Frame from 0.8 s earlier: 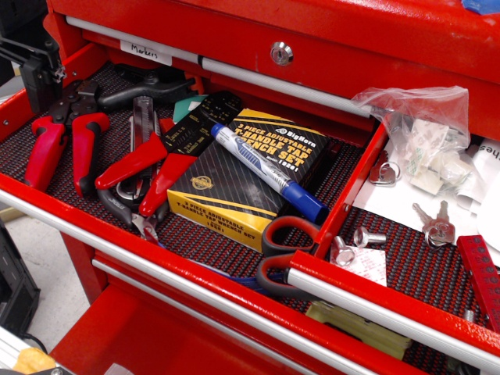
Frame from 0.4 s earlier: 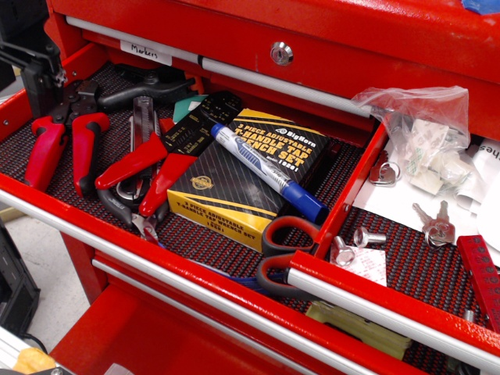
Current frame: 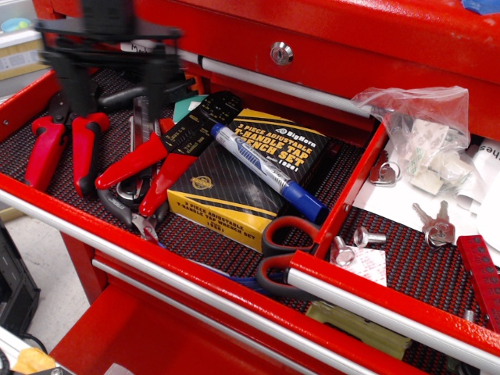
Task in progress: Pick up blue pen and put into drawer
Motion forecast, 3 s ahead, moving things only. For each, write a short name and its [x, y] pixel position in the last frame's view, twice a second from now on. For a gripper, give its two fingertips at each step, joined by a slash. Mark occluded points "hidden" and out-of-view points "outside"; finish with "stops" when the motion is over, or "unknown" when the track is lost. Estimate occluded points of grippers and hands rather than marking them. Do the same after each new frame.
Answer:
blue and white marker: [269, 173] [268, 173] [265, 173] [262, 173] [259, 173] [305, 157] [352, 141]
black robot gripper: [84, 117]/[156, 114] [212, 144]/[275, 128] [225, 163]/[277, 148] [238, 181]/[279, 168] [252, 200]/[281, 188] [298, 186]/[328, 175] [344, 172]/[376, 162]

